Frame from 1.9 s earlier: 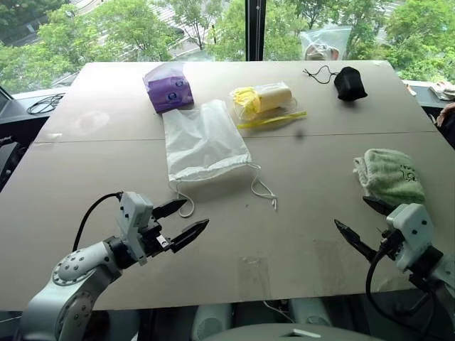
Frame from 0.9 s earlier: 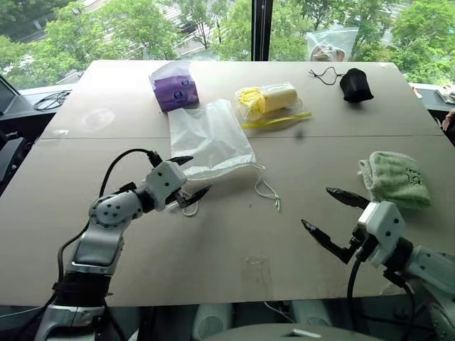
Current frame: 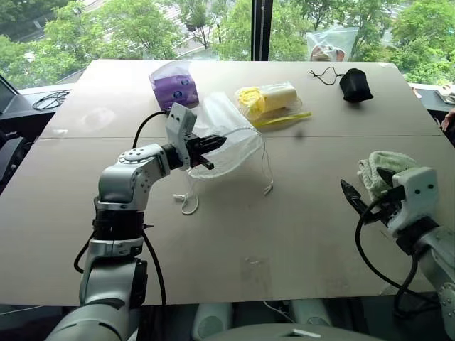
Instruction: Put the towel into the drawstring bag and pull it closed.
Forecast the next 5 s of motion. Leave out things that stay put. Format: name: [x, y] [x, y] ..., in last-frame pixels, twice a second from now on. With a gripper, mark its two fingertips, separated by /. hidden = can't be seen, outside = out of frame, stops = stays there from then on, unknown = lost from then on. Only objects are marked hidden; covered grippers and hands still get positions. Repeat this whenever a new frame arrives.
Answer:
white drawstring bag: [218, 136] [223, 137] [222, 141] [221, 143] [222, 145] [216, 139] [197, 124] [201, 137] [245, 160] [247, 156] [247, 155]
green towel: [392, 178] [388, 176] [376, 175] [333, 177] [266, 173] [243, 171] [230, 158] [229, 164] [251, 178] [255, 175] [256, 174]
left gripper: [224, 137]/[227, 139] [231, 135]/[233, 137] [233, 136]/[235, 138] [234, 140]/[236, 142] [239, 146]/[240, 149] [243, 148]/[246, 151] [245, 159]/[247, 162] [244, 163]/[245, 167] [231, 149]/[234, 152] [258, 165]/[261, 167] [270, 173]/[277, 185]
right gripper: [341, 180]/[377, 168] [367, 182]/[383, 168] [368, 182]/[374, 171] [330, 183]/[336, 175] [268, 180]/[276, 169] [245, 172]/[250, 166] [231, 160]/[234, 155] [232, 165]/[235, 160] [263, 175]/[266, 170] [267, 174]/[269, 169] [267, 174]/[270, 168]

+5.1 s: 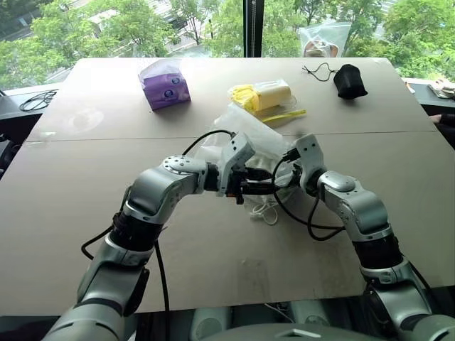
white drawstring bag: [247, 155] [248, 155] [244, 147] [239, 137] [224, 133] [215, 132] [209, 132] [211, 133] [211, 133] [212, 130] [228, 120]
green towel: [256, 174] [256, 174] [253, 165] [248, 154] [230, 151] [216, 150] [207, 151] [210, 151] [209, 151] [212, 148] [235, 138]
left gripper: [272, 175]/[279, 188] [274, 183]/[279, 188] [253, 165]/[256, 170] [232, 144]/[236, 148] [198, 134]/[203, 139] [172, 141]/[182, 149] [156, 162]/[172, 173] [180, 172]/[192, 179] [180, 173]/[184, 175] [160, 165]/[163, 167] [200, 165]/[204, 167]
right gripper: [267, 174]/[270, 168] [267, 174]/[270, 168] [269, 178]/[279, 157] [269, 170]/[287, 148] [274, 168]/[293, 151] [270, 161]/[281, 154] [269, 160]/[273, 157] [261, 156]/[264, 153] [261, 151]/[264, 148] [265, 138]/[267, 136] [275, 117]/[279, 114]

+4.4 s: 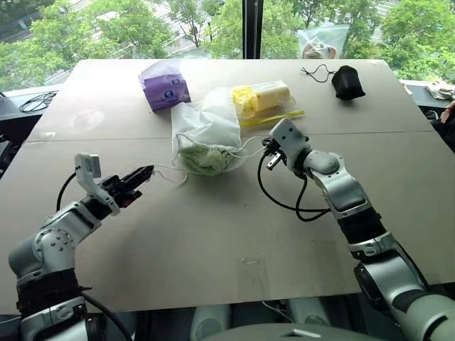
white drawstring bag: [209, 132] [225, 122] [241, 112] [254, 104] [251, 104] [258, 107] [260, 111] [260, 115] [260, 119] [262, 119] [259, 123]
green towel: [207, 150] [230, 140] [254, 130] [272, 121] [270, 121] [273, 123] [274, 127] [274, 131] [274, 136] [277, 136] [267, 140]
left gripper: [151, 166]/[154, 167] [192, 165]/[195, 167] [233, 165]/[237, 167] [267, 164]/[270, 167] [239, 156]/[242, 159] [237, 155]/[246, 165] [243, 158]/[252, 170] [249, 163]/[258, 176] [255, 167]/[263, 181] [267, 166]/[270, 170] [227, 120]/[231, 123]
right gripper: [262, 143]/[265, 140] [273, 121]/[276, 118] [284, 100]/[288, 97] [293, 83]/[296, 80] [296, 89]/[299, 86] [303, 102]/[307, 99] [300, 121]/[303, 118] [293, 141]/[297, 137] [287, 161]/[291, 157] [302, 155]/[306, 152] [327, 126]/[331, 123]

